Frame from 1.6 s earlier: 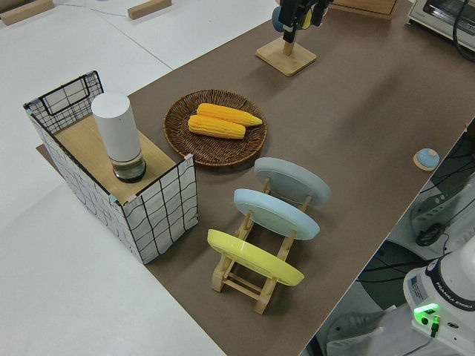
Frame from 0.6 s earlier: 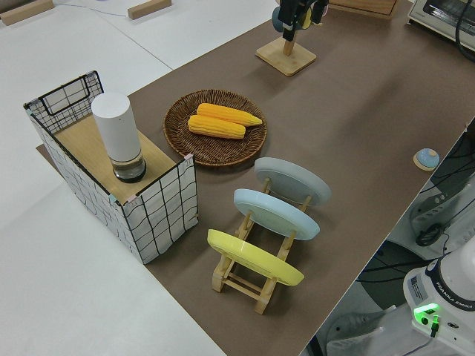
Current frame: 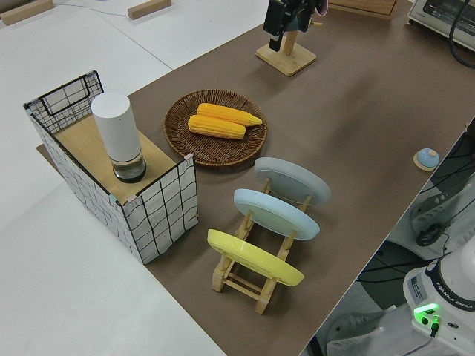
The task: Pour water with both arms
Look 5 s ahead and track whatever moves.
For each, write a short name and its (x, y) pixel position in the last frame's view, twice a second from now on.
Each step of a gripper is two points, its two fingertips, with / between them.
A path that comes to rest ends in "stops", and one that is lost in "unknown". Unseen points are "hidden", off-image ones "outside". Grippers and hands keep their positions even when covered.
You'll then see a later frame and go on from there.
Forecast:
robot's left gripper: (300, 31)/(275, 49) (268, 47)/(238, 67) (223, 86)/(185, 108) (203, 112)/(161, 137) (175, 115)/(130, 143) (157, 116)/(111, 143) (149, 127)/(105, 154) (142, 124)/(100, 151) (140, 120)/(99, 146) (144, 127)/(104, 151) (135, 133)/(107, 150)
robot's right gripper: outside outside/(359, 6) outside/(334, 10) outside/(325, 1) outside outside outside outside outside outside outside

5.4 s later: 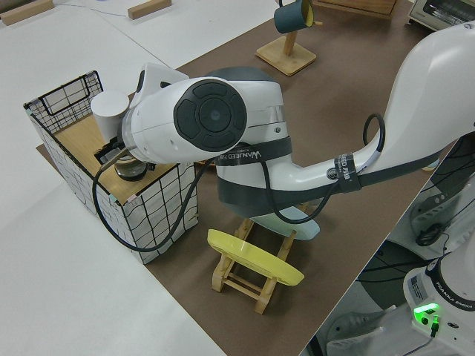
white and clear water bottle: (120, 136) (105, 113) (136, 91) (170, 68) (211, 60) (258, 65) (291, 72) (305, 78) (308, 80) (313, 81) (318, 80)
pink mug: hidden hidden hidden (381, 6) (376, 19) (365, 42) (351, 65) (338, 82) (330, 95) (325, 102) (323, 103)
robot's left gripper: (133, 133)/(107, 150) (119, 113)/(93, 134) (130, 71)/(107, 92) (175, 59)/(157, 79) (220, 57)/(208, 77) (266, 64)/(257, 83) (295, 70)/(288, 87) (309, 79)/(303, 96) stops
robot's right gripper: outside outside outside outside (377, 10)/(376, 11) (378, 32)/(377, 33) (361, 60)/(360, 60) (348, 75)/(347, 75) (339, 94)/(337, 94) (336, 92)/(328, 93) (339, 87)/(323, 89)

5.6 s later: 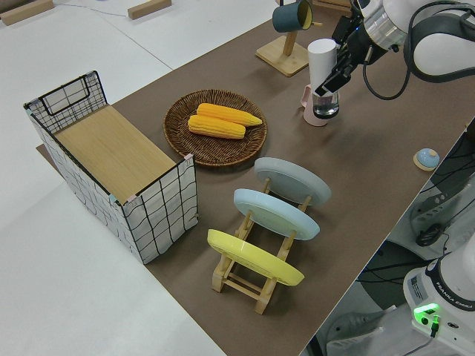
white and clear water bottle: (324, 79) (341, 76) (348, 81) (352, 87) (356, 94) (358, 97) (358, 100) stops
robot's left gripper: (324, 79)/(317, 94) (342, 76)/(335, 90) (358, 79)/(349, 91) (361, 86)/(353, 99) (359, 94)/(351, 106) (363, 100)/(355, 112) (364, 102)/(355, 114) (359, 101)/(350, 111) (357, 103)/(348, 113) (360, 103)/(351, 113) (362, 101)/(353, 111)
robot's right gripper: (350, 59)/(333, 59) (374, 17)/(357, 15) (388, 1)/(372, 4) outside/(383, 1) outside outside outside outside outside outside outside

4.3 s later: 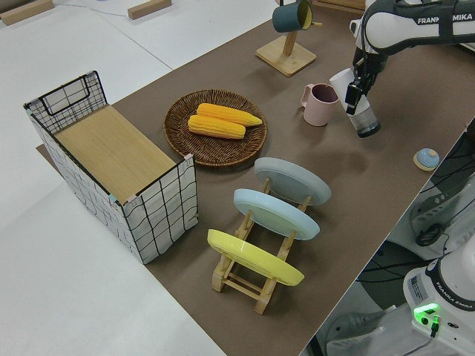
white and clear water bottle: (355, 102) (355, 101) (355, 99) (355, 98) (356, 97) (330, 84) (299, 68) (266, 50) (222, 38) (172, 46) (132, 65)
robot's left gripper: (359, 103)/(350, 114) (361, 103)/(352, 113) (362, 99)/(353, 109) (358, 100)/(350, 110) (359, 99)/(350, 109) (346, 97)/(338, 109) (306, 79)/(299, 95) (271, 47)/(263, 64) (231, 36)/(219, 53) (178, 43)/(159, 58) (143, 61)/(117, 78)

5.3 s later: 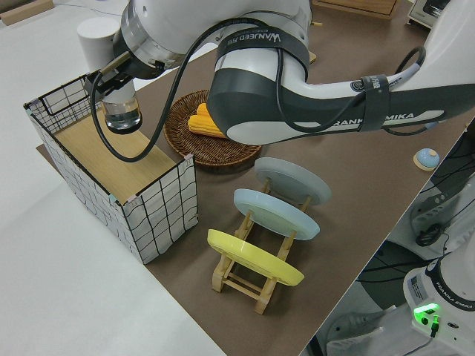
white and clear water bottle: (111, 75) (108, 96) (106, 117) (107, 128) stops
robot's left gripper: (124, 76)/(96, 94) (123, 97)/(98, 117) (119, 115)/(94, 134) (119, 126)/(95, 146) (126, 121)/(90, 150) (126, 121)/(90, 149) (126, 120)/(90, 149) (143, 127)/(104, 157) (185, 110)/(151, 141) (232, 78)/(203, 104) (275, 44)/(248, 63)

